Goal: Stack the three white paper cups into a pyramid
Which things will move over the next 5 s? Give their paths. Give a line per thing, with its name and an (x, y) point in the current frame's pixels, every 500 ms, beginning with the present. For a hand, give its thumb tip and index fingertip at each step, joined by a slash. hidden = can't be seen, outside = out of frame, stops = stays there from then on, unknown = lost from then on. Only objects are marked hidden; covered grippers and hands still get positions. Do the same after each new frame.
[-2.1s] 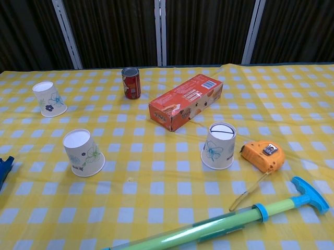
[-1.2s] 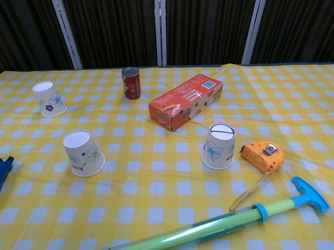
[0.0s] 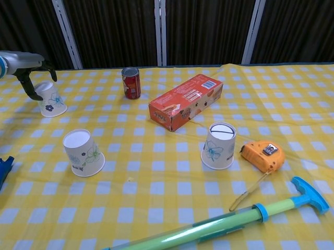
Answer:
white paper cup with blue flower: (50, 99) (50, 97) (49, 99) (40, 129) (55, 145) (63, 152) stops
white paper cup with green flower: (84, 153) (84, 153) (84, 153) (86, 154) (93, 155) (97, 154) stops
left robot hand: (42, 99)/(55, 80) (41, 94)/(54, 82) (38, 97)/(55, 83) (25, 128)/(49, 110) (40, 144)/(66, 124) (42, 148)/(74, 111) (29, 145)/(63, 88) outside outside outside outside
right robot hand: outside outside outside outside outside outside outside outside outside (296, 144)/(261, 94) (263, 149)/(235, 109)

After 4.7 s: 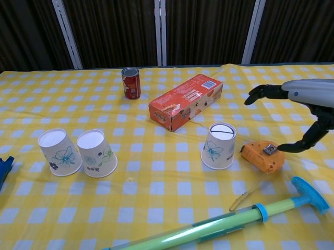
white paper cup with black line on base: (219, 146) (219, 146) (220, 148) (215, 147) (194, 141) (167, 140) (167, 143) stops
left robot hand: outside outside outside outside outside outside outside outside outside (49, 79)/(73, 35) (120, 97)/(143, 72)
right robot hand: (279, 148)/(246, 104) (253, 149)/(227, 113) (239, 150)/(220, 123) (229, 147)/(215, 123) (206, 140)/(194, 117) (176, 138)/(166, 115) (179, 138)/(162, 105) (232, 128)/(208, 83) outside outside outside

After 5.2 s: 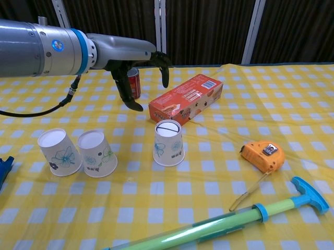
white paper cup with black line on base: (169, 143) (169, 143) (167, 139) (163, 129) (136, 75) (74, 96) (66, 112) (65, 120) (68, 124) stops
left robot hand: (142, 109)/(165, 86) (151, 133)/(176, 110) (155, 136)/(177, 114) (151, 126)/(170, 108) (118, 72)/(142, 48) (50, 94)/(78, 71) (44, 110)/(70, 89) (43, 117)/(70, 97) (44, 120)/(75, 100) (43, 110)/(93, 64) outside

